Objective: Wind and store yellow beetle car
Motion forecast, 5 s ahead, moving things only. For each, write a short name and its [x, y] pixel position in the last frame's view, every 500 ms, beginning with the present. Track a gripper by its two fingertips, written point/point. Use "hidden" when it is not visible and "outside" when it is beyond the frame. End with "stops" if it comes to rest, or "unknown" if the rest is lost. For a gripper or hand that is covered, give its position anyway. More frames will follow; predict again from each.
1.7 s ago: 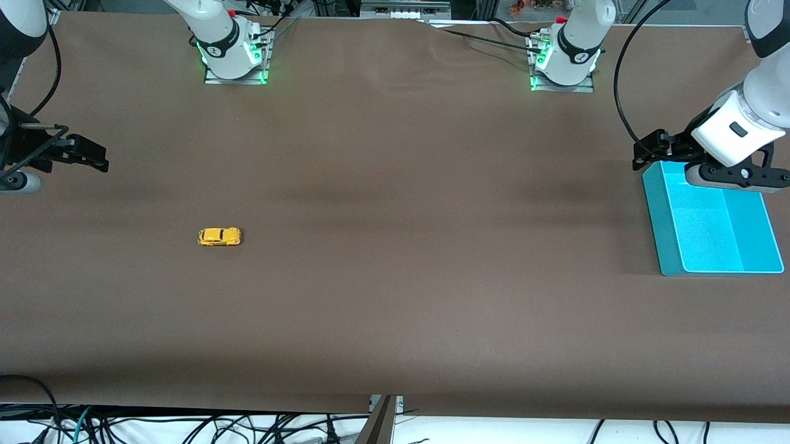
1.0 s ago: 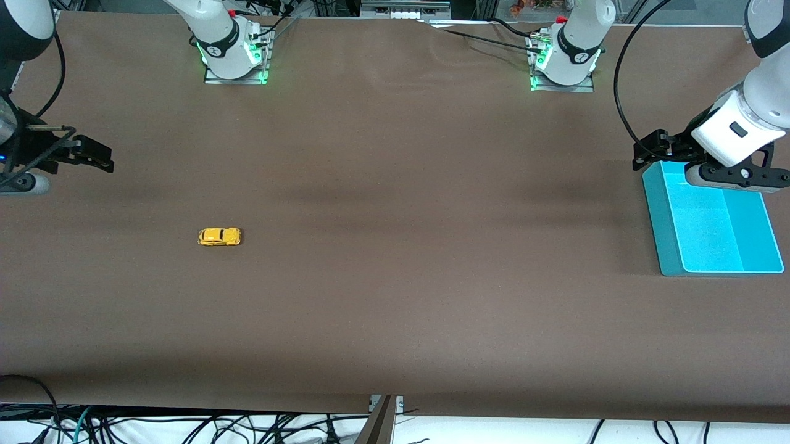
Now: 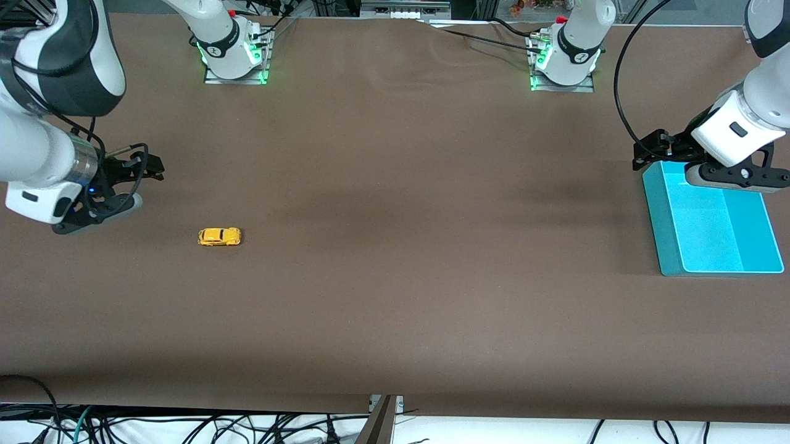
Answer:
yellow toy beetle car: [220, 237] [220, 237] [220, 237] [220, 237] [220, 237] [218, 237] [210, 238] [188, 237] [156, 236] [215, 237] [329, 239]
robot's right gripper: [116, 194]/[158, 176] [144, 225]/[167, 191] [177, 246]/[186, 210] [197, 250]/[201, 218] [205, 253]/[209, 222] [213, 247]/[215, 228] [213, 245]/[214, 231] [165, 243]/[168, 229] [147, 242]/[151, 228] [151, 247]/[157, 219] [151, 252]/[158, 222]

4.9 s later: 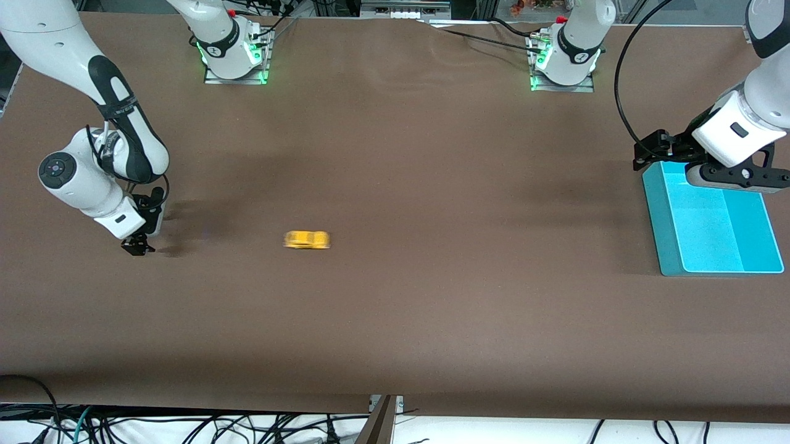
yellow toy beetle car: [307, 239] [449, 240] [590, 241] [628, 242] [628, 242] [628, 242] [628, 242] [628, 242] [653, 225] [681, 206] [702, 197]
robot's left gripper: [637, 166]/[684, 170] [637, 166]/[684, 170] [638, 166]/[685, 171] [647, 175]/[693, 177] [644, 195]/[680, 209] [646, 210]/[664, 241] [630, 227]/[636, 259] [633, 230]/[637, 258] [633, 237]/[635, 252] [661, 202]/[662, 220] [722, 184]/[722, 202]
robot's right gripper: [151, 250]/[157, 221] [139, 261]/[147, 229] [125, 261]/[147, 229] [139, 233]/[174, 213] [131, 205]/[173, 195] [76, 196]/[126, 189] [41, 180]/[94, 176] [35, 177]/[87, 175] stops

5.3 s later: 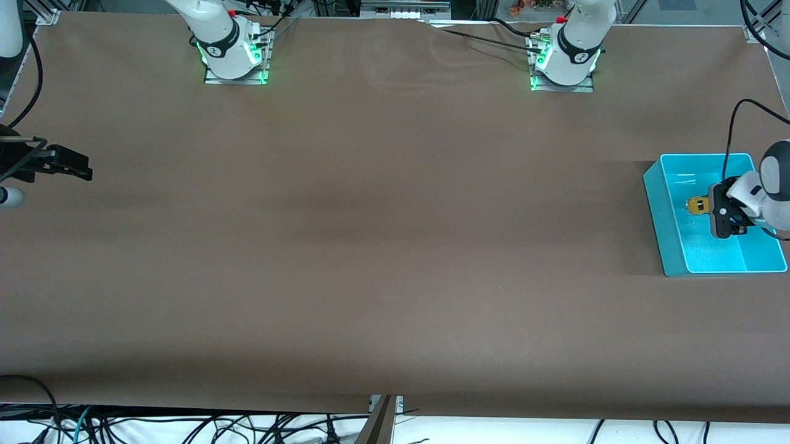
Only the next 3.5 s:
robot's left gripper: [713, 196]/[714, 212] [690, 204]/[691, 222] [715, 174]/[718, 209] [711, 158]/[728, 193] [676, 169]/[712, 189] [648, 173]/[692, 183] [664, 158]/[711, 167] [666, 162]/[713, 170]

